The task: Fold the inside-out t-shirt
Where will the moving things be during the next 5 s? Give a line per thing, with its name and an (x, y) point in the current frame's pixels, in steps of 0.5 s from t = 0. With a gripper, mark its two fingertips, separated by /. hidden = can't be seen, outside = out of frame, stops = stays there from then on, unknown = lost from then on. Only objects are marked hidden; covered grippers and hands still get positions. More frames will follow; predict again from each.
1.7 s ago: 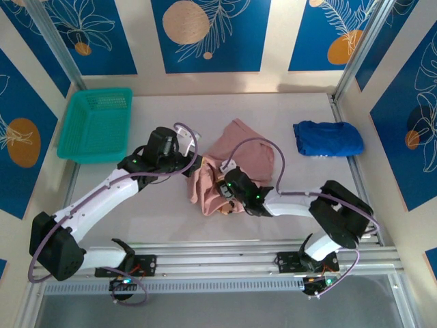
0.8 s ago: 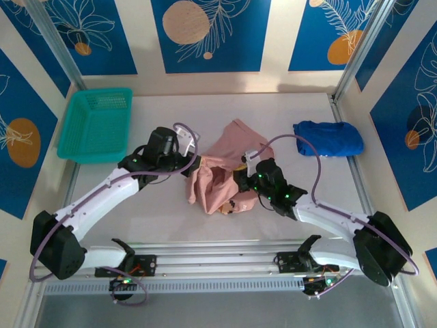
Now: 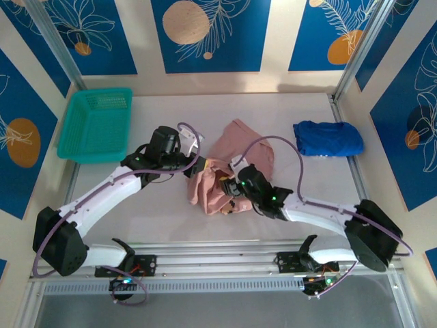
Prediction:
robot's left gripper: (206, 160)/(206, 160) (191, 145)/(196, 146) (209, 170)/(217, 176) (225, 169)/(233, 175) (231, 166)/(233, 167) (220, 147)/(220, 147) (218, 151)/(218, 151) stops
robot's right gripper: (229, 173)/(244, 167) (236, 157)/(237, 157) (239, 159)/(239, 159) (243, 158)/(244, 158) (246, 161)/(246, 161) (251, 146)/(251, 146) (255, 151)/(261, 151) (246, 162)/(253, 159) (233, 165)/(239, 162) (230, 157)/(239, 154) (229, 145)/(229, 145)

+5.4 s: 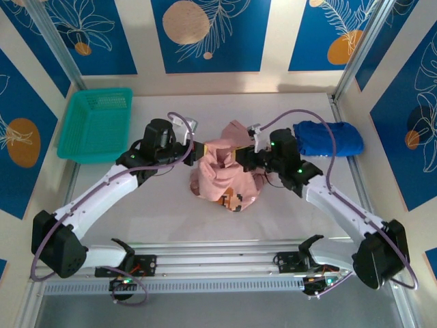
robot's left gripper: (205, 145)/(205, 145) (194, 144)/(201, 145) (211, 157)/(219, 163) (226, 158)/(228, 161) (228, 155)/(228, 155) (230, 148)/(230, 148) (221, 143)/(227, 146) (211, 156)/(219, 159) (219, 151)/(226, 154) (221, 146)/(221, 146) (208, 142)/(208, 142)
robot's right gripper: (238, 147)/(238, 147) (234, 148)/(234, 148) (237, 146)/(237, 146) (238, 146)/(238, 146) (246, 147)/(250, 147) (240, 153)/(248, 149) (238, 152)/(238, 152) (244, 150)/(244, 149) (244, 151)/(244, 151) (255, 147)/(255, 147) (254, 146)/(255, 145)

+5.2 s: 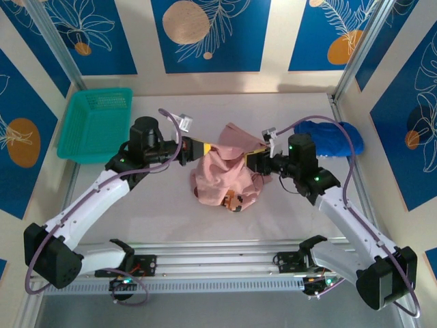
robot's left gripper: (209, 143)/(209, 143) (209, 143)/(209, 143) (209, 143)/(209, 143) (209, 143)/(209, 143) (209, 144)/(209, 144) (196, 144)/(199, 144) (200, 154)/(212, 161) (215, 154)/(219, 157) (225, 169)/(225, 169) (206, 161)/(213, 167) (186, 158)/(199, 166)
robot's right gripper: (249, 151)/(254, 149) (246, 161)/(255, 157) (237, 159)/(249, 154) (242, 149)/(251, 146) (249, 144)/(250, 144) (241, 148)/(242, 148) (234, 149)/(234, 149) (240, 150)/(240, 150) (252, 151)/(252, 151) (239, 156)/(239, 156) (234, 155)/(234, 155)

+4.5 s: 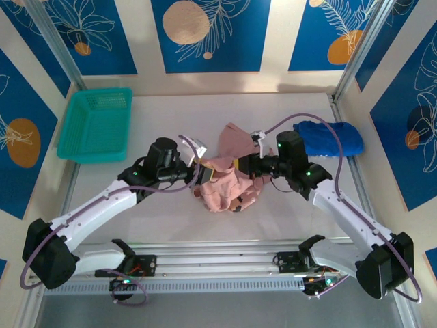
robot's left gripper: (206, 161)/(213, 167) (186, 158)/(199, 166) (204, 168)/(214, 175) (201, 149)/(214, 156) (207, 149)/(207, 149) (220, 164)/(220, 164) (215, 157)/(215, 157) (214, 156)/(214, 156) (201, 154)/(201, 154) (206, 156)/(206, 156) (206, 158)/(206, 158)
robot's right gripper: (239, 156)/(239, 156) (234, 155)/(234, 155) (233, 154)/(233, 154) (233, 154)/(233, 154) (239, 155)/(240, 155) (245, 152)/(245, 152) (243, 158)/(248, 157) (238, 162)/(239, 162) (255, 151)/(255, 151) (243, 164)/(244, 164) (239, 165)/(248, 161)

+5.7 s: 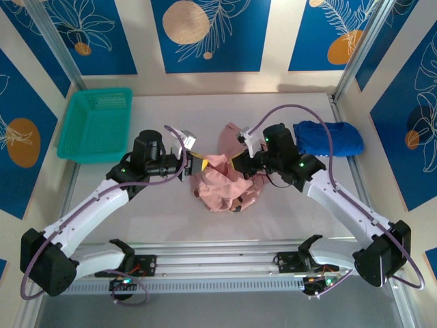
pink printed t-shirt: (231, 172) (231, 172) (232, 172) (232, 172) (232, 172) (231, 172) (228, 172) (224, 172) (221, 172) (215, 144) (212, 154)
robot's left gripper: (206, 158)/(206, 158) (191, 169)/(197, 174) (193, 178)/(206, 190) (205, 173)/(216, 183) (208, 181)/(208, 181) (207, 180)/(207, 180) (171, 162)/(171, 162) (163, 161)/(163, 161) (154, 152)/(154, 152) (124, 110)/(124, 110) (130, 122)/(130, 122)
robot's right gripper: (235, 155)/(235, 155) (231, 144)/(232, 144) (226, 143)/(227, 143) (227, 143)/(227, 143) (228, 142)/(228, 142) (229, 141)/(230, 141) (242, 142)/(255, 141) (243, 147)/(256, 146) (256, 139)/(257, 139) (292, 106)/(292, 106) (273, 122)/(274, 122)

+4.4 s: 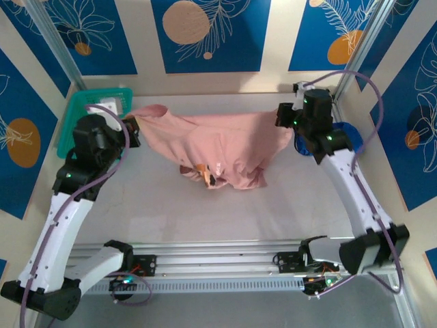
pink printed t-shirt: (216, 142) (213, 152) (211, 157) (208, 162) (206, 167) (207, 166) (209, 152) (202, 132) (197, 145) (203, 137) (186, 110)
robot's left gripper: (131, 117)/(131, 117) (129, 117)/(129, 117) (130, 147)/(130, 147) (132, 147)/(132, 147) (132, 147)/(132, 147) (133, 147)/(133, 147) (119, 125)/(119, 125) (63, 86)/(63, 86) (66, 73)/(66, 73) (91, 61)/(91, 61) (32, 77)/(32, 77)
robot's right gripper: (289, 104)/(289, 104) (282, 121)/(282, 121) (255, 139)/(264, 141) (269, 159)/(279, 163) (269, 160)/(274, 162) (272, 159)/(273, 159) (305, 112)/(305, 112) (342, 83)/(342, 83) (352, 83)/(353, 83) (331, 76)/(332, 76) (362, 86)/(363, 86)

